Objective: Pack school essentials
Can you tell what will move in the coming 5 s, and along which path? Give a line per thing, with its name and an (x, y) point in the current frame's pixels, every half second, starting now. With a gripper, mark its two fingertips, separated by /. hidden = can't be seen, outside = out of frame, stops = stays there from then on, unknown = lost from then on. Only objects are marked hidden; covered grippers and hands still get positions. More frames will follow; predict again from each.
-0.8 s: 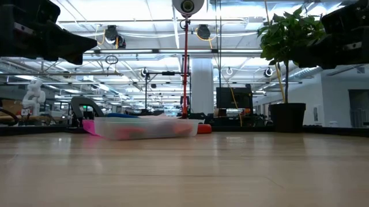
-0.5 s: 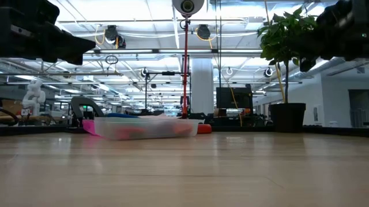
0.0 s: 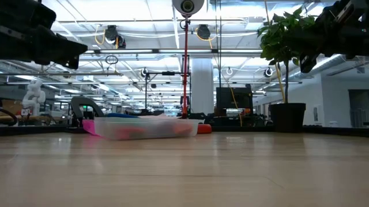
robot's left gripper: (86, 48)/(86, 48) (78, 42)/(78, 42) (80, 44)/(79, 43) stops
robot's right gripper: (282, 47)/(282, 47) (282, 47)/(282, 47) (282, 47)/(282, 47) (282, 48)/(282, 48) (300, 38)/(300, 38) (304, 46)/(304, 46) (295, 54)/(295, 54) (295, 56)/(295, 56) (295, 56)/(295, 56) (295, 55)/(295, 55) (290, 61)/(290, 61)

